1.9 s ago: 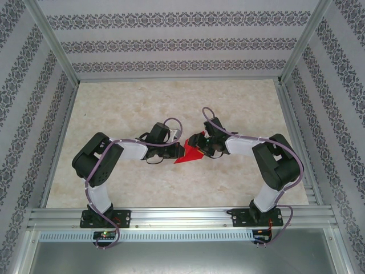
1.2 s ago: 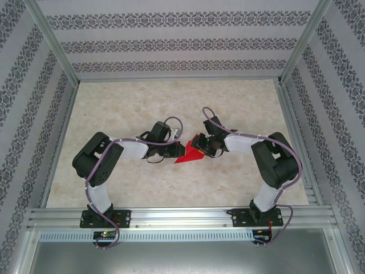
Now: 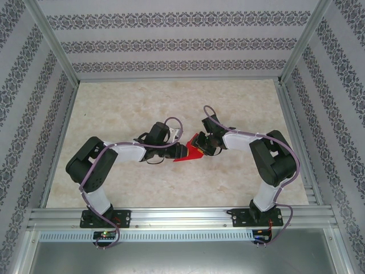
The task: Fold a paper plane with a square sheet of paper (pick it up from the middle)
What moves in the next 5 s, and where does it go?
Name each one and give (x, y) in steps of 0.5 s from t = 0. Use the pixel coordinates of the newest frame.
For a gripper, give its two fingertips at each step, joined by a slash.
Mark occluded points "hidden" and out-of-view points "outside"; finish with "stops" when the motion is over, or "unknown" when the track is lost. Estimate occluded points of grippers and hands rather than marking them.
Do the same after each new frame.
red folded paper: (193, 148) (193, 148) (193, 148) (193, 148) (194, 147) (197, 147) (198, 147) stops
robot's right gripper: (193, 146)/(199, 150) (193, 146)/(199, 150) (194, 146)/(199, 150) (194, 146)/(199, 150) (195, 145)/(200, 149) (198, 146)/(203, 149) (198, 145)/(203, 149) (199, 143)/(206, 147) (200, 141)/(208, 145) (197, 141)/(204, 146) (196, 140)/(203, 145)

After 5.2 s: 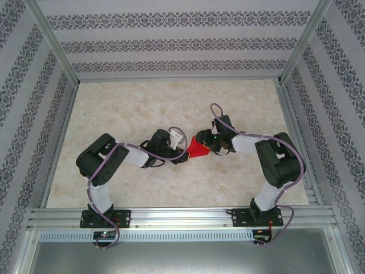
robot's left gripper: (186, 154)/(189, 156) (186, 152)/(189, 155) (188, 149)/(191, 152) (189, 153)/(190, 153) (191, 154)/(191, 155) (190, 156)/(191, 156) (190, 156)/(190, 156) (190, 155)/(190, 155) (188, 155)/(190, 155) (185, 148)/(188, 148) (190, 151)/(191, 151)

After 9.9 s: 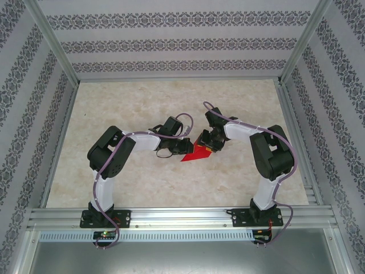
robot's right gripper: (200, 146)/(207, 150) (199, 145)/(207, 149) (200, 137)/(203, 139) (195, 145)/(195, 145) (202, 144)/(202, 144) (198, 142)/(198, 142) (205, 143)/(205, 143) (219, 137)/(219, 137) (202, 140)/(202, 140) (200, 146)/(200, 146) (201, 146)/(202, 146)

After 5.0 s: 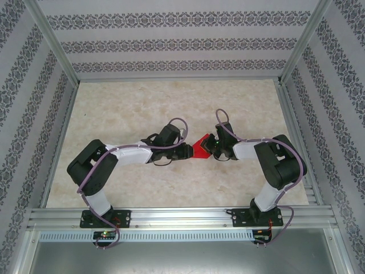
robot's left gripper: (189, 154)/(192, 154) (190, 156)/(194, 155) (190, 153)/(193, 153) (188, 152)/(190, 152) (186, 153)/(188, 152) (181, 153)/(183, 152) (180, 151)/(182, 150) (190, 148)/(191, 148) (190, 149)/(190, 149) (178, 152)/(179, 152) (182, 147)/(182, 147)

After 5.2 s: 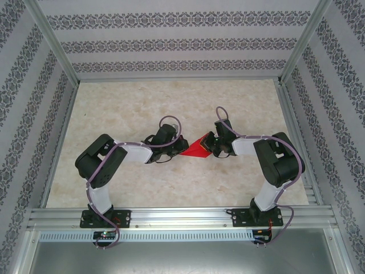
robot's left gripper: (188, 146)/(188, 146) (186, 150)/(186, 150) (186, 150)/(186, 150) (185, 150)/(186, 150) (185, 150)/(185, 150) (185, 150)/(185, 150) (185, 150)/(188, 149) (186, 145)/(192, 145) (183, 145)/(189, 144) (177, 147)/(184, 146) (165, 144)/(178, 140)
robot's right gripper: (202, 145)/(202, 145) (202, 145)/(202, 145) (195, 149)/(195, 150) (191, 147)/(192, 147) (192, 148)/(192, 148) (216, 143)/(217, 144) (221, 138)/(224, 141) (206, 146)/(212, 152) (201, 143)/(206, 149) (199, 138)/(202, 143) (196, 138)/(199, 142)

